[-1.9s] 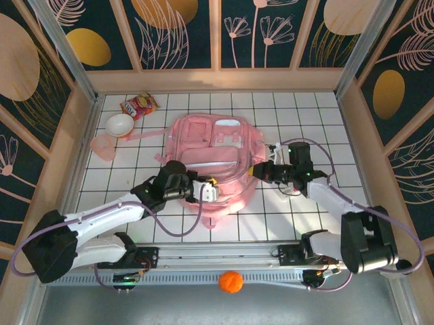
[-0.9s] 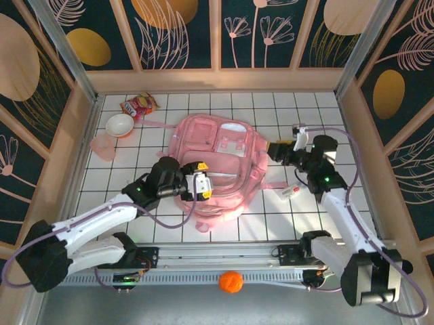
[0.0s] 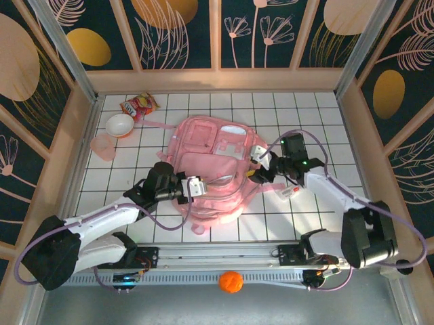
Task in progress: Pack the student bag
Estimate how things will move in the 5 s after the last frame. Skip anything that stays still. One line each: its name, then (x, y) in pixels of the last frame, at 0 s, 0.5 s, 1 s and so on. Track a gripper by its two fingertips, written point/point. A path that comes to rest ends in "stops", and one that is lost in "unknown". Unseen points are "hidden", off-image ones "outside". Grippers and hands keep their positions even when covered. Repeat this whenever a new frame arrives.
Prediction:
pink backpack: (216, 169) (216, 169) (216, 169) (216, 168) (216, 167) (217, 166) (218, 164) (219, 163) (220, 161) (221, 159) (223, 158)
robot's left gripper: (205, 184)/(205, 185) (206, 183)/(206, 183) (206, 183)/(206, 183) (207, 176)/(207, 176) (206, 176)/(206, 176) (206, 175)/(206, 175) (212, 167)/(213, 167) (183, 140)/(198, 142) (185, 167)/(194, 163) (193, 164)/(193, 164) (193, 159)/(193, 159)
robot's right gripper: (246, 174)/(249, 163) (237, 181)/(237, 172) (236, 179)/(236, 174) (236, 178)/(237, 173) (239, 178)/(242, 168) (237, 175)/(237, 175) (227, 175)/(227, 175) (232, 178)/(232, 178) (233, 174)/(233, 174) (222, 176)/(222, 176) (198, 178)/(206, 177)

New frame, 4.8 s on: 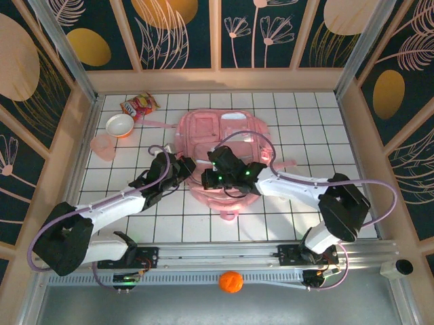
robot's left gripper: (194, 162)/(194, 162) (194, 154)/(195, 154) (190, 158)/(198, 155) (196, 175)/(206, 174) (202, 175)/(204, 175) (193, 166)/(193, 166) (183, 155)/(196, 159) (207, 150)/(213, 166) (215, 153)/(216, 155) (204, 158)/(205, 159) (204, 158)/(205, 159)
robot's right gripper: (204, 180)/(204, 180) (213, 164)/(224, 157) (222, 175)/(226, 165) (225, 167)/(225, 167) (227, 165)/(227, 164) (230, 162)/(231, 161) (232, 163)/(232, 162) (231, 164)/(231, 163) (246, 151)/(254, 145) (294, 165)/(305, 173) (289, 184)/(301, 195)

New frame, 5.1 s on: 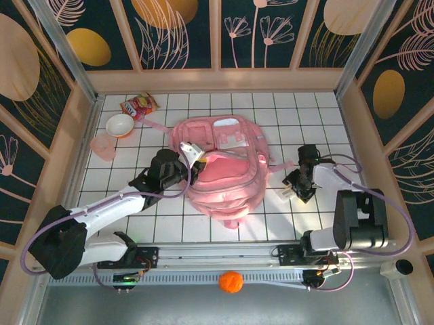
small white and red stationery pack: (293, 190) (290, 168) (282, 151) (261, 156) (239, 160) (221, 163) (223, 157) (224, 154) hidden hidden hidden
robot's left gripper: (204, 158)/(205, 159) (203, 157)/(205, 158) (204, 155)/(205, 155) (205, 151)/(206, 151) (204, 150)/(206, 150) (206, 150)/(207, 151) (206, 151)/(207, 151) (211, 161)/(212, 162) (207, 168)/(212, 186) (184, 170)/(190, 187) (189, 178)/(192, 188)
robot's right gripper: (288, 186)/(300, 197) (291, 186)/(297, 192) (275, 143)/(282, 143) (232, 167)/(235, 158) (228, 168)/(229, 159) (227, 171)/(227, 162) (230, 167)/(232, 155) (242, 163)/(249, 152) (238, 174)/(245, 163) (236, 177)/(243, 165) (237, 179)/(244, 167)

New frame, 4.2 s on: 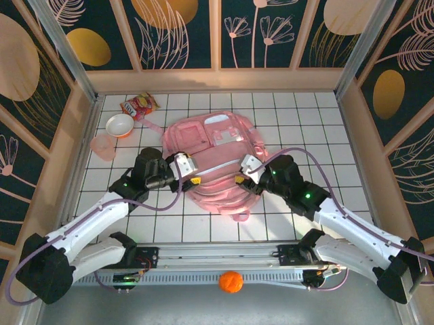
robot's left gripper: (192, 160)/(199, 178) (184, 172)/(189, 188) (193, 181)/(194, 189) (193, 181)/(194, 183) (195, 184)/(195, 184) (193, 184)/(193, 184) (194, 182)/(194, 183) (195, 182)/(195, 182) (196, 182)/(196, 182) (205, 185)/(206, 186) (201, 175)/(206, 190)
robot's right gripper: (236, 177)/(243, 165) (237, 177)/(243, 166) (237, 178)/(245, 167) (250, 176)/(262, 176) (243, 189)/(249, 194) (235, 185)/(240, 190) (229, 178)/(235, 183) (215, 177)/(219, 183) (213, 178)/(214, 178) (211, 172)/(211, 172) (211, 173)/(212, 173)

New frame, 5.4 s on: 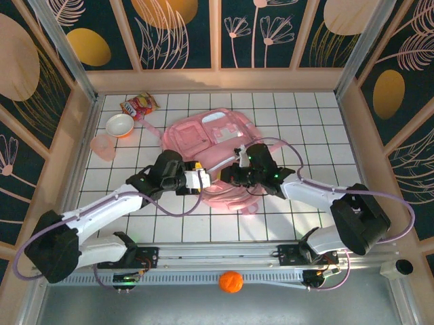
pink backpack: (216, 158) (218, 158) (219, 160) (219, 160) (220, 160) (220, 160) (217, 161) (215, 162) (212, 162) (209, 162) (208, 162)
robot's left gripper: (200, 168)/(202, 184) (206, 180)/(206, 180) (215, 183)/(215, 183) (217, 183)/(217, 183) (216, 183)/(216, 183) (216, 180)/(216, 181) (204, 175)/(204, 176) (197, 168)/(202, 184) (207, 178)/(207, 178) (190, 165)/(195, 180) (220, 167)/(223, 177)
robot's right gripper: (219, 177)/(219, 177) (219, 176)/(220, 176) (225, 183)/(230, 183) (223, 190)/(232, 187) (227, 185)/(229, 183) (238, 179)/(238, 179) (235, 178)/(235, 178) (219, 185)/(219, 185) (223, 181)/(223, 181) (231, 180)/(231, 180) (230, 180)/(230, 180)

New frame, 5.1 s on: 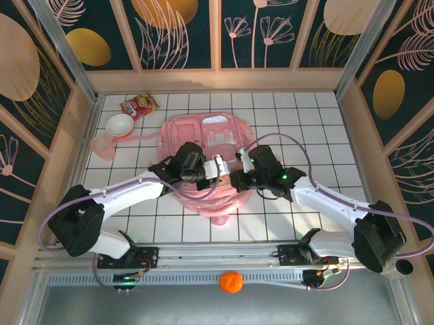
pink backpack: (207, 162) (212, 167) (213, 166) (213, 165) (216, 160) (233, 149) (239, 148) stops
robot's left gripper: (221, 170)/(222, 175) (222, 173)/(222, 174) (218, 171)/(220, 184) (169, 151)/(190, 154) (177, 174)/(190, 174) (201, 155)/(215, 156) (165, 132)/(189, 132) (111, 163)/(137, 156) (113, 161)/(139, 156) (114, 147)/(138, 143) (115, 147)/(139, 144)
robot's right gripper: (230, 180)/(231, 180) (245, 167)/(245, 167) (248, 161)/(253, 161) (244, 156)/(255, 157) (238, 170)/(246, 172) (266, 154)/(274, 159) (285, 139)/(304, 149) (303, 151)/(326, 157) (297, 153)/(319, 155) (290, 145)/(313, 147) (291, 145)/(314, 147)

